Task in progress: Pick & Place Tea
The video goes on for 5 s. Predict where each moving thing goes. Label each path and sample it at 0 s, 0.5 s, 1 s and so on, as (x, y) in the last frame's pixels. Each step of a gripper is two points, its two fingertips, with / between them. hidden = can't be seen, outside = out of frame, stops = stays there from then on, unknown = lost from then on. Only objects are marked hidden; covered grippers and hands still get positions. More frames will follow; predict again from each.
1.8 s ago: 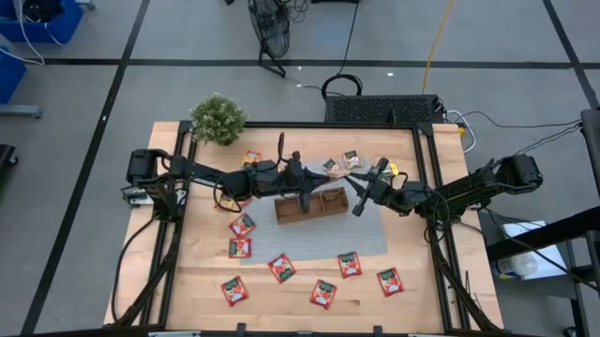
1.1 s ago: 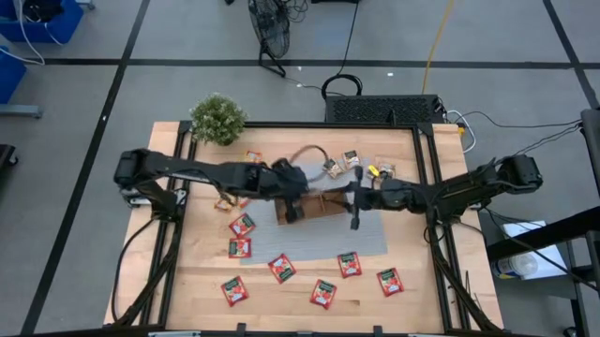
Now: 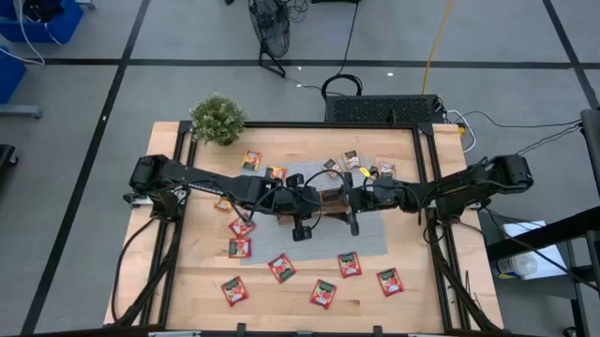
robot's left gripper: (318, 209)/(318, 209) (318, 208)/(318, 208) (315, 209)/(315, 209) (312, 210)/(312, 212) (311, 208)/(311, 209) (315, 200)/(316, 203) (314, 199)/(315, 202) (314, 199)/(315, 202) (314, 200)/(314, 203) (314, 199)/(314, 202) (314, 194)/(315, 197)
robot's right gripper: (322, 213)/(321, 200) (316, 215)/(315, 204) (315, 211)/(315, 208) (317, 200)/(317, 200) (344, 188)/(344, 188) (343, 198)/(343, 198) (327, 196)/(327, 196) (328, 193)/(329, 190) (328, 195)/(329, 188) (331, 195)/(332, 188) (330, 209)/(330, 209)

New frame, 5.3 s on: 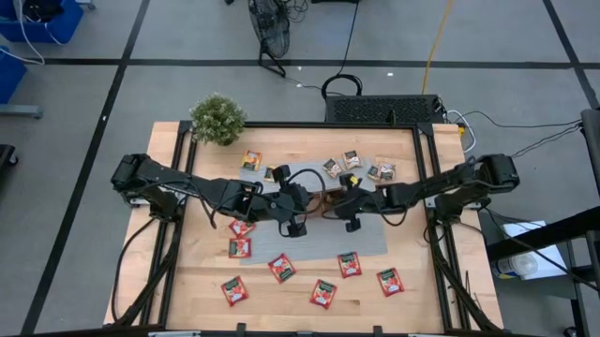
robot's left gripper: (314, 193)/(314, 196) (312, 193)/(313, 196) (314, 193)/(315, 196) (318, 192)/(319, 195) (322, 189)/(323, 192) (294, 178)/(295, 181) (272, 178)/(273, 180) stops
robot's right gripper: (330, 200)/(330, 200) (328, 195)/(328, 195) (363, 178)/(364, 177) (383, 172)/(391, 164) (385, 173)/(392, 165) (382, 179)/(389, 171) (384, 180)/(391, 172) (378, 178)/(382, 172) (376, 180)/(381, 173) (374, 180)/(377, 175) (378, 175)/(378, 175)

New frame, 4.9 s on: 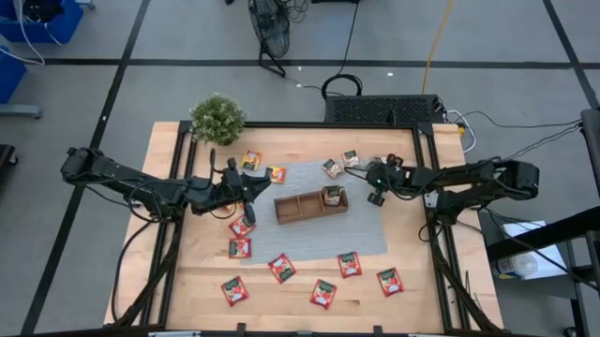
brown tea bag: (374, 165) (369, 160) (344, 171) (336, 175) (332, 178) (329, 181) (320, 192) (310, 203) (310, 211) stops
robot's left gripper: (272, 178)/(273, 181) (272, 178)/(273, 180) (294, 169)/(296, 172) (322, 173)/(327, 181) (320, 170)/(325, 177) (324, 181)/(324, 181) (304, 187)/(304, 187) (300, 205)/(300, 205) (305, 212)/(305, 212) stops
robot's right gripper: (376, 177)/(376, 177) (370, 168)/(370, 168) (342, 178)/(342, 178) (333, 183)/(333, 183) (332, 184)/(332, 184) (330, 186)/(330, 186) (325, 195)/(328, 188) (321, 206)/(321, 196) (308, 205)/(307, 195) (309, 209)/(307, 199) (310, 211)/(309, 211)

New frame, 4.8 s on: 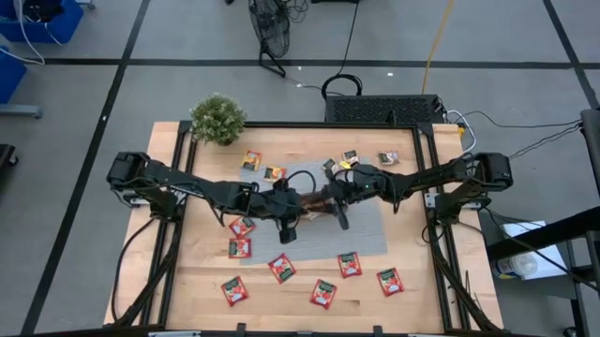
brown tea bag: (312, 213) (307, 207) (332, 198) stops
robot's right gripper: (309, 208)/(308, 203) (311, 205)/(311, 205) (337, 196)/(337, 196) (337, 197)/(337, 197) (335, 195)/(335, 195) (336, 193)/(336, 193) (336, 190)/(337, 187) (335, 191)/(337, 184) (352, 178)/(355, 171) (356, 172)/(358, 166) (353, 167)/(354, 161)

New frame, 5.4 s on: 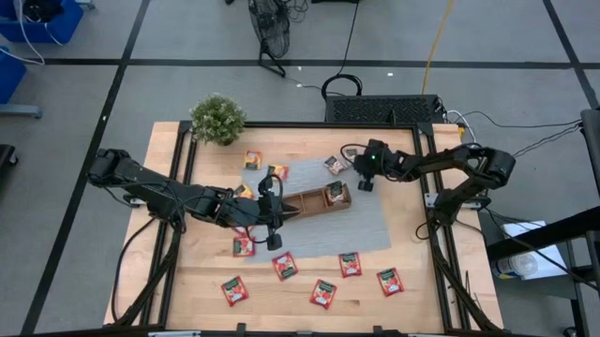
brown tea bag: (352, 157) (350, 155) (344, 151) (332, 178) (329, 185) (329, 186) (329, 186) (328, 187) (327, 192) (326, 194) (332, 192)
robot's left gripper: (300, 209)/(301, 213) (300, 209)/(301, 213) (301, 209)/(301, 213) (308, 196)/(309, 199) (317, 180)/(318, 182) (321, 182)/(323, 185) (321, 181)/(326, 188) (324, 185)/(326, 188) (320, 188)/(320, 188) (319, 194)/(319, 194) (327, 201)/(327, 201)
robot's right gripper: (356, 164)/(357, 161) (354, 161)/(354, 161) (349, 159)/(349, 159) (338, 184)/(338, 184) (337, 189)/(337, 189) (337, 190)/(337, 190) (336, 191)/(336, 191) (335, 191)/(335, 191) (340, 184)/(340, 183) (358, 159)/(359, 158) (352, 162)/(353, 162)

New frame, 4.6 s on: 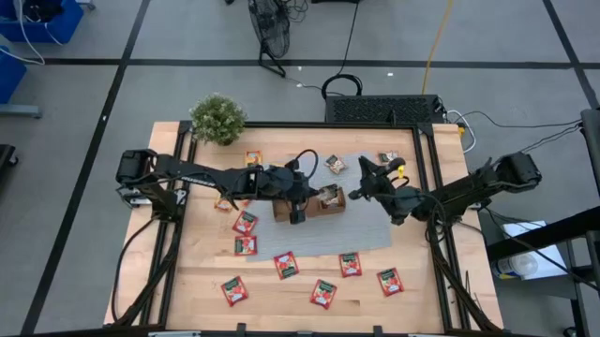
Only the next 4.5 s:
robot's left gripper: (319, 193)/(319, 194) (329, 201)/(329, 201) (331, 199)/(331, 199) (330, 196)/(330, 198) (330, 189)/(331, 198) (334, 180)/(337, 191) (332, 202)/(332, 202) (331, 207)/(331, 207) (330, 207)/(330, 208) (338, 204)/(338, 204)
robot's right gripper: (360, 156)/(361, 156) (353, 164)/(353, 164) (355, 173)/(355, 173) stops

